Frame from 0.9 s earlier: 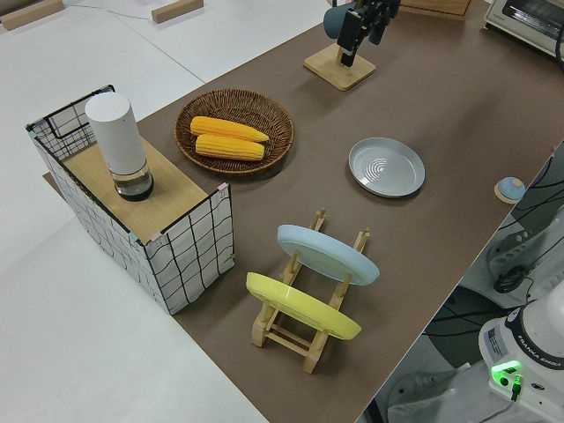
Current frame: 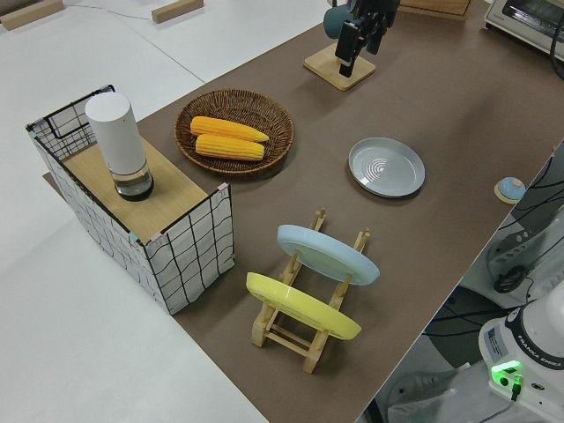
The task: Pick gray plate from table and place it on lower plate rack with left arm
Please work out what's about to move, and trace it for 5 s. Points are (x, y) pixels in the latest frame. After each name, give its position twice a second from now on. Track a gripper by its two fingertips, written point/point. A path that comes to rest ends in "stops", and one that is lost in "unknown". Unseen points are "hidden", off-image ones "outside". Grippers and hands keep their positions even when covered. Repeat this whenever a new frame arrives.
gray plate: (387, 167) (387, 167) (387, 167) (387, 167) (387, 167) (388, 165) (389, 159) (390, 150) (389, 148) (381, 166) (372, 177)
robot gripper: (345, 75)/(371, 52) (349, 110)/(372, 89) (354, 144)/(374, 126) (360, 176)/(376, 160) (371, 197)/(383, 178) (375, 193)/(380, 184) (377, 182)/(379, 177) (378, 169)/(380, 164) (378, 161)/(380, 156) (373, 166)/(376, 162) (368, 169)/(371, 165)

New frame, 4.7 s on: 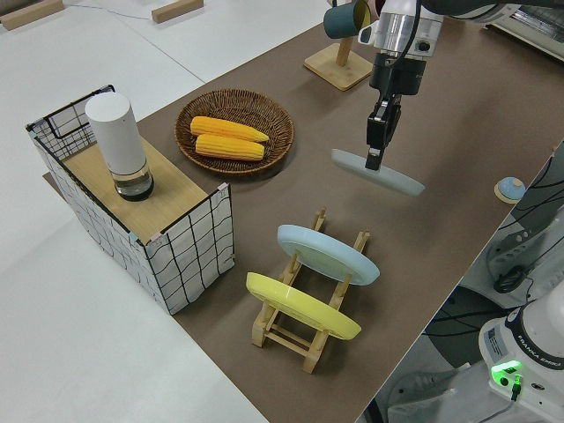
gray plate: (378, 173) (368, 179) (359, 185) (352, 193) (349, 204) (347, 212) stops
robot gripper: (372, 168)/(375, 164) (366, 170)/(369, 166) (361, 172)/(363, 167) (356, 177)/(359, 173) (355, 190)/(358, 185) (355, 197)/(359, 191) (357, 193)/(364, 181) (358, 175)/(369, 159) (359, 140)/(374, 125) (359, 114)/(379, 94) (359, 96)/(382, 71)

